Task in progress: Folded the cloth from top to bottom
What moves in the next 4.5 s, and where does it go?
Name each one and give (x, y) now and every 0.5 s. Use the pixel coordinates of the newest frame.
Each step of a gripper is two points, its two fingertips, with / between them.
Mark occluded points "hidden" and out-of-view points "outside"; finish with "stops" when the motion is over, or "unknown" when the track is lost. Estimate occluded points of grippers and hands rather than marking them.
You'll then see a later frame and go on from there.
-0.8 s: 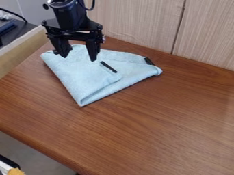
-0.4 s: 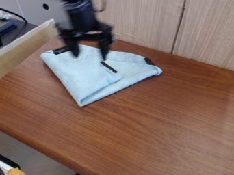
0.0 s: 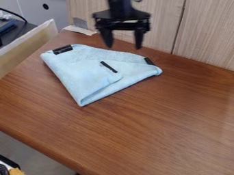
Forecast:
light blue cloth: (95, 71) (95, 71) (95, 71) (96, 71) (98, 69) (104, 66) (103, 65) (97, 68) (92, 70) (88, 72)
black robot gripper: (110, 47)/(138, 49) (130, 52)/(158, 54) (138, 63)/(162, 65) (144, 68)/(159, 71) (150, 68)/(158, 70) (151, 56)/(157, 57) (134, 48)/(139, 49) (110, 63)/(116, 63) (86, 77)/(93, 78) (68, 88)/(74, 89)

